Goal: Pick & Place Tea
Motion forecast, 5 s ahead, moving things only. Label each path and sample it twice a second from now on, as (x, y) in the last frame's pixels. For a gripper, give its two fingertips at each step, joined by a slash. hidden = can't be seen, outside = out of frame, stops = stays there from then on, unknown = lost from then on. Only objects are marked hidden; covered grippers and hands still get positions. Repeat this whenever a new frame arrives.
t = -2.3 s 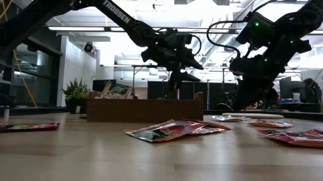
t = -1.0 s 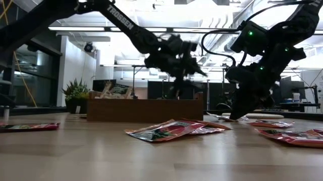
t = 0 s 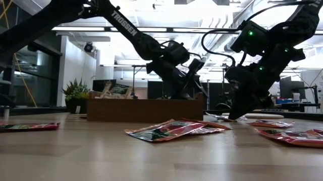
robot's left gripper: (202, 106)/(208, 97) (199, 112)/(207, 103) (201, 120)/(209, 112) (204, 115)/(212, 106) (203, 116)/(211, 107) (203, 115)/(211, 107) (203, 115)/(211, 106) (203, 115)/(211, 106) (198, 116)/(206, 108) (203, 114)/(210, 105) (206, 111)/(209, 108)
robot's right gripper: (230, 121)/(230, 121) (226, 118)/(226, 118) (225, 117)/(225, 117) (219, 113)/(219, 113) (220, 111)/(220, 111) (234, 113)/(234, 113) (238, 122)/(238, 122) (234, 123)/(234, 123) stops

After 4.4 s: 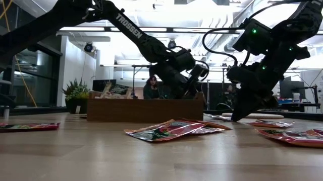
beige tea packet: (219, 118) (218, 115) (218, 115) (219, 115) (220, 111) (230, 72) (211, 56) (194, 28) (181, 6) hidden hidden
robot's left gripper: (201, 115)/(208, 107) (205, 112)/(210, 106) (208, 110)/(208, 110) (207, 110)/(207, 110) (208, 107)/(208, 107) (220, 66)/(220, 66) (201, 47)/(201, 47) (189, 21)/(189, 21) outside outside outside
robot's right gripper: (235, 123)/(235, 123) (235, 123)/(235, 123) (235, 123)/(235, 123) (227, 99)/(227, 99) (233, 41)/(233, 41) (243, 44)/(243, 44) (251, 28)/(251, 28) (253, 30)/(253, 30) stops

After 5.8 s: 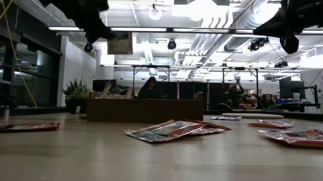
beige tea packet: (120, 43) (120, 64) (113, 83) (113, 94) (116, 93) (118, 93) (119, 95) stops
robot's left gripper: (112, 38)/(112, 38) (115, 58)/(115, 58) (106, 76)/(106, 76) (104, 86)/(104, 86) (108, 83)/(108, 83) (110, 85)/(106, 82) (115, 70)/(113, 69) (144, 40)/(145, 38) (181, 42)/(181, 42) (202, 57)/(202, 57) (206, 75)/(206, 75)
robot's right gripper: (253, 32)/(253, 32) (253, 33)/(253, 33) (253, 33)/(253, 33) (253, 33)/(253, 33) (253, 32)/(253, 32) (253, 34)/(253, 34) (254, 36)/(254, 36) (246, 50)/(246, 50) (246, 62)/(246, 62) (247, 80)/(247, 80) (247, 89)/(247, 89)

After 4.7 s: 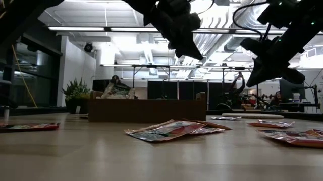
robot's left gripper: (201, 59)/(201, 59) (209, 83)/(209, 83) (226, 95)/(226, 95) (218, 109)/(218, 109) (214, 119)/(214, 119) (213, 119)/(213, 119) (213, 119)/(213, 119) (213, 119)/(213, 119) (214, 119)/(214, 119) (217, 117)/(217, 117) (213, 117)/(213, 117)
robot's right gripper: (248, 87)/(248, 87) (246, 89)/(246, 89) (243, 86)/(243, 86) (243, 86)/(243, 86) (240, 84)/(240, 84) (241, 95)/(246, 98) (232, 110)/(249, 118) (228, 114)/(243, 122) (234, 116)/(235, 117) (234, 117)/(235, 117) (244, 111)/(244, 111)

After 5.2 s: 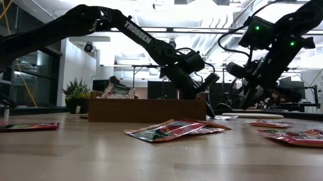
red tea packet: (223, 118) (223, 118) (222, 118) (221, 118) (226, 117) (234, 114) (237, 112) (236, 109) (230, 76) (214, 35) (189, 38)
robot's left gripper: (213, 117)/(213, 117) (213, 117)/(213, 117) (213, 116)/(213, 116) (213, 116)/(213, 116) (212, 112)/(213, 111) (213, 104)/(214, 103) (217, 71)/(218, 70) (197, 10)/(197, 8) outside outside outside
robot's right gripper: (241, 109)/(242, 109) (228, 111)/(240, 117) (227, 117)/(235, 122) (232, 120)/(232, 120) (237, 115)/(237, 115) (245, 109)/(245, 109) (247, 106)/(247, 106) (243, 100)/(243, 100) (235, 69)/(235, 69) (219, 21)/(219, 21) (186, 20)/(186, 20)

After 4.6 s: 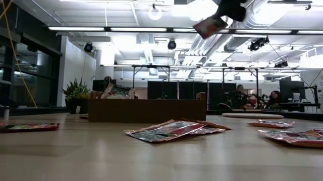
red tea packet: (210, 27) (183, 41) (160, 57) (151, 83) (152, 93) (154, 93) (148, 92) (152, 93) (152, 93) (152, 93) (152, 104)
robot's left gripper: outside (105, 0)/outside (87, 8)/(87, 6) (87, 13)/(87, 12) stops
robot's right gripper: (212, 18)/(212, 18) (181, 22)/(181, 22) (158, 49)/(158, 49) (150, 70)/(150, 70) (149, 81)/(149, 81) (153, 82)/(153, 82) (146, 80)/(146, 80) (151, 81)/(151, 81) stops

